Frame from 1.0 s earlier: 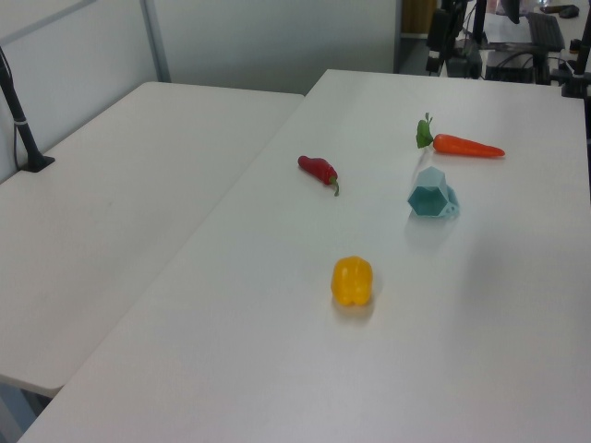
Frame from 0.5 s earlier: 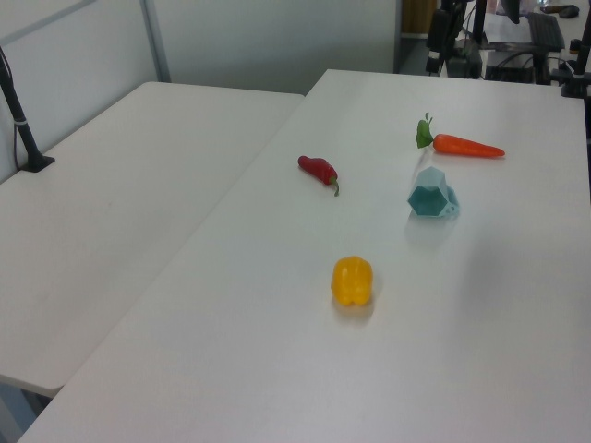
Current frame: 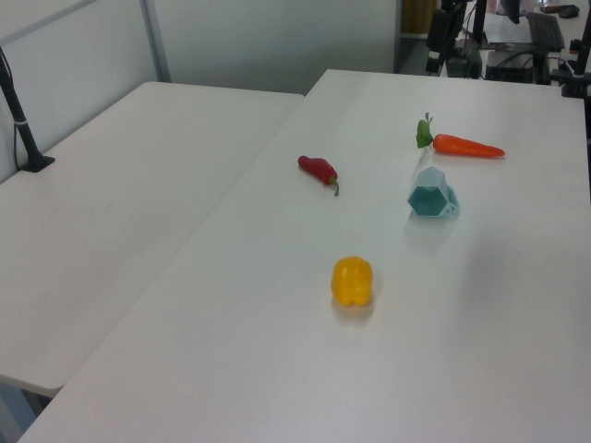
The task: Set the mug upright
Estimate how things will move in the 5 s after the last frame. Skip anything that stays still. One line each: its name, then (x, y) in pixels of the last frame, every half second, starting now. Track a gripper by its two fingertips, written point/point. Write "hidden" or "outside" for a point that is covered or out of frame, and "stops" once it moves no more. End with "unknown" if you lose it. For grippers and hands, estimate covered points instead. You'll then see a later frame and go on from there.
light teal hexagonal mug: (432, 194) (432, 194) (432, 194) (432, 194) (432, 194) (432, 194) (433, 192) (431, 187) (422, 181) (430, 186) (430, 182)
gripper: (449, 61)/(437, 73) (449, 62)/(438, 75) (452, 89)/(443, 113) (446, 132)/(444, 165) (435, 158)/(435, 195) (431, 172)/(431, 209) (431, 166)/(431, 195) (428, 170)/(428, 179) (428, 168)/(428, 172) (431, 179)/(431, 181) (429, 176)/(430, 178)

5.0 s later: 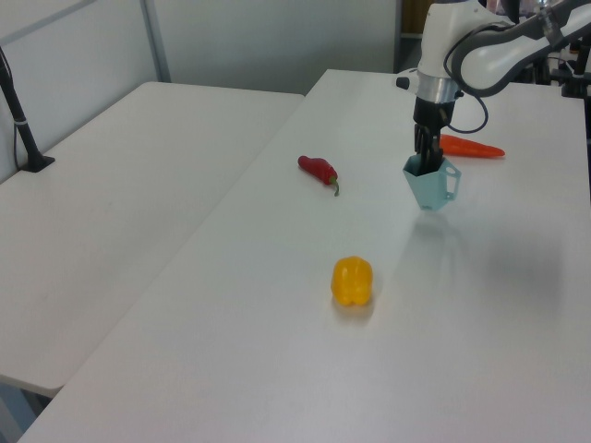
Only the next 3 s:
light teal hexagonal mug: (429, 182) (415, 185) stops
gripper: (427, 176)/(428, 178) (414, 178)/(414, 180) (412, 183)/(412, 185) (411, 173)/(413, 188) (418, 131)/(421, 146) (457, 60)/(451, 70) (486, 32)/(472, 40)

